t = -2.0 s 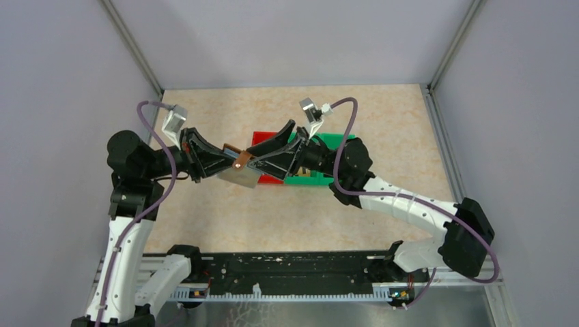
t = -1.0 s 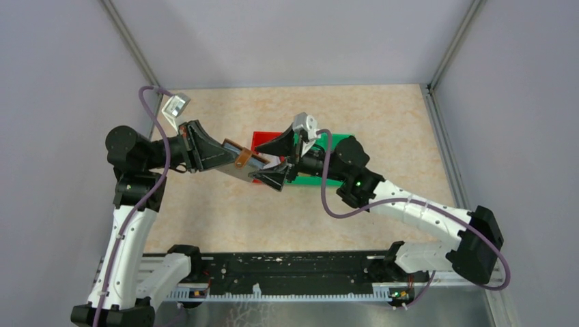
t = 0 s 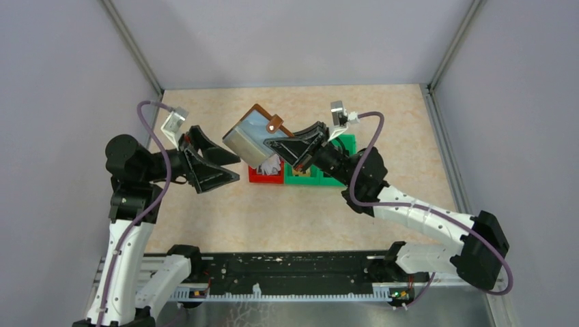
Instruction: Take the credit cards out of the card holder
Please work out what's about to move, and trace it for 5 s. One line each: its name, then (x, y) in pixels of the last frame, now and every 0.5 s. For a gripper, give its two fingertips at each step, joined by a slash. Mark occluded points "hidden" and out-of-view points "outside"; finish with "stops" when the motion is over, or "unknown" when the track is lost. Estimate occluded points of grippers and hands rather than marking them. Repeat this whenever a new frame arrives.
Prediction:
brown leather card holder: (258, 136) (258, 139) (258, 143) (257, 144) (256, 146) (253, 147) (250, 149) (239, 155) (235, 157) (236, 160) (237, 168)
robot's left gripper: (239, 158)/(239, 173) (234, 154)/(237, 164) (231, 149)/(235, 155) (234, 155)/(237, 162) (231, 155)/(235, 164) (231, 155)/(235, 165) (229, 149)/(233, 155) (226, 145)/(234, 152) (229, 148)/(237, 159) (231, 157)/(236, 174) (223, 150)/(231, 165)
robot's right gripper: (265, 139)/(265, 138) (269, 139)/(269, 139) (267, 144)/(267, 144) (266, 145)/(266, 145) (264, 146)/(264, 146) (262, 146)/(262, 146) (255, 150)/(255, 150) (244, 160)/(244, 160) (240, 158)/(240, 157) (237, 167)/(237, 167) (237, 172)/(237, 171)

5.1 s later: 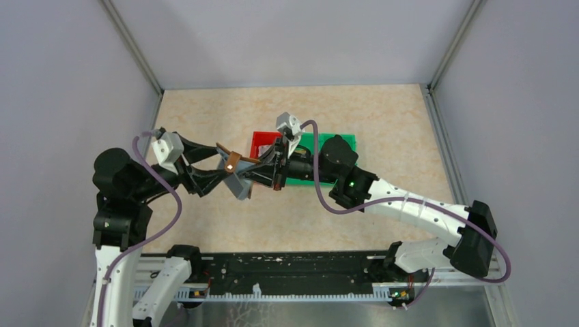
brown leather card holder: (237, 171) (234, 184) (232, 192) (234, 182) (233, 182) (232, 182) (243, 162) (245, 155) stops
black credit card: hidden hidden (229, 209) (232, 199) (231, 199) (230, 199) (238, 175) (236, 166) stops
robot's left gripper: (222, 149)/(232, 168) (231, 163)/(236, 188) (236, 191)/(236, 191) (238, 178)/(238, 178) (239, 180)/(239, 180) (238, 181)/(238, 182) (238, 164)/(241, 187) (241, 161)/(240, 178) (239, 166)/(238, 170) (240, 163)/(240, 167) (239, 168)/(239, 173)
robot's right gripper: (237, 174)/(237, 173) (237, 187)/(237, 187) (236, 189)/(236, 185) (253, 172)/(250, 152) (243, 174)/(243, 153) (235, 178)/(235, 177) (255, 157)/(255, 156) (264, 145)/(264, 145) (261, 152)/(261, 152) (256, 159)/(258, 148) (252, 154)/(252, 154)

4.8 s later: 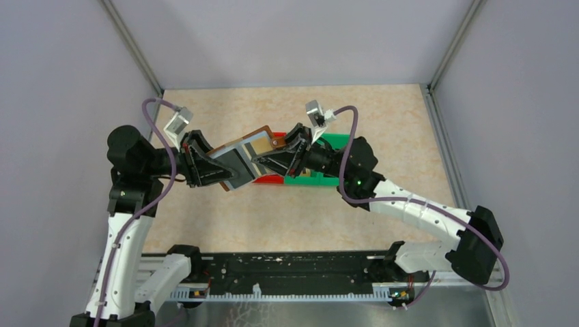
brown leather card holder: (243, 158) (248, 151) (251, 143) (250, 146) (245, 150) (245, 147) (246, 149) (249, 154) stops
black credit card: (234, 166) (237, 157) (238, 147) (237, 149) (235, 155) (236, 151) (237, 152) stops
robot's left gripper: (240, 169)/(239, 173) (240, 164)/(238, 180) (241, 168)/(241, 172) (241, 160)/(239, 171) (240, 154)/(239, 160) (238, 147)/(239, 150) (241, 152)/(243, 154) stops
robot's right gripper: (252, 156)/(253, 152) (257, 148)/(257, 147) (260, 141)/(260, 141) (258, 144)/(258, 144) (254, 150)/(254, 150) (264, 149)/(266, 139) (269, 128)/(271, 122) (250, 160)/(251, 157) (251, 164)/(252, 160) (242, 165)/(242, 163) (250, 161)/(251, 158)

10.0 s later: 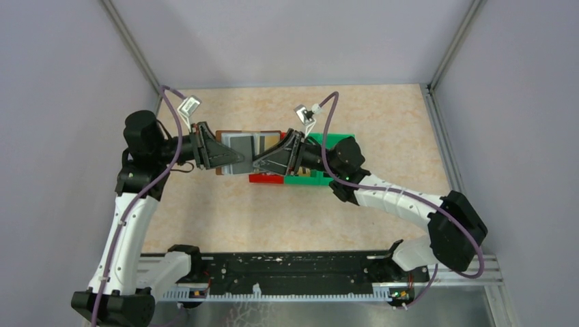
black credit card: (242, 154) (239, 156) (242, 157) (245, 157) (246, 159) (245, 160) (246, 161) (249, 163) (252, 163) stops
robot's right gripper: (252, 163)/(251, 160) (246, 163)/(246, 163) (252, 161)/(252, 161) (256, 159)/(256, 159) (258, 160)/(258, 160) (253, 161)/(253, 160) (254, 159)/(254, 159) (259, 160)/(259, 160) (265, 161)/(264, 161) (266, 162)/(265, 161) (258, 161)/(258, 161)

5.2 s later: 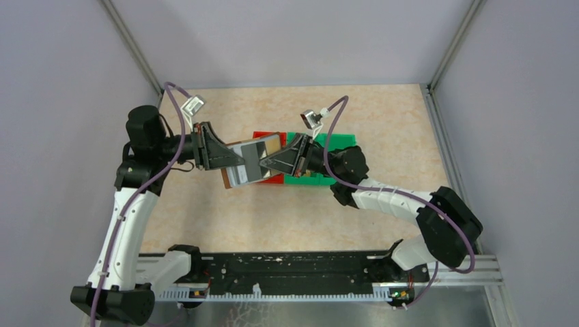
brown leather card holder: (252, 161) (253, 155) (252, 154) (252, 154) (252, 155) (252, 152) (252, 141) (253, 137) (250, 143) (245, 153) (242, 187)
black credit card: (253, 162) (303, 135) (336, 135) (336, 153) (336, 161) (337, 164) hidden hidden hidden (337, 164) hidden
robot's left gripper: (244, 159)/(244, 160) (244, 154)/(244, 155) (243, 152)/(244, 153) (243, 152)/(243, 154) (241, 154)/(242, 156) (241, 152)/(241, 155) (239, 139)/(239, 141) (238, 137)/(238, 139) (238, 143)/(239, 146) (229, 135)/(238, 154) (238, 162)/(240, 175)
robot's right gripper: (260, 160)/(260, 160) (307, 134)/(307, 134) (340, 134)/(340, 134) (339, 151)/(340, 151) (331, 158)/(334, 159) (323, 133)/(335, 136) (291, 154)/(297, 148) (271, 156)/(271, 145) (264, 143)/(264, 142) (256, 154)/(256, 153) (248, 184)/(248, 183)

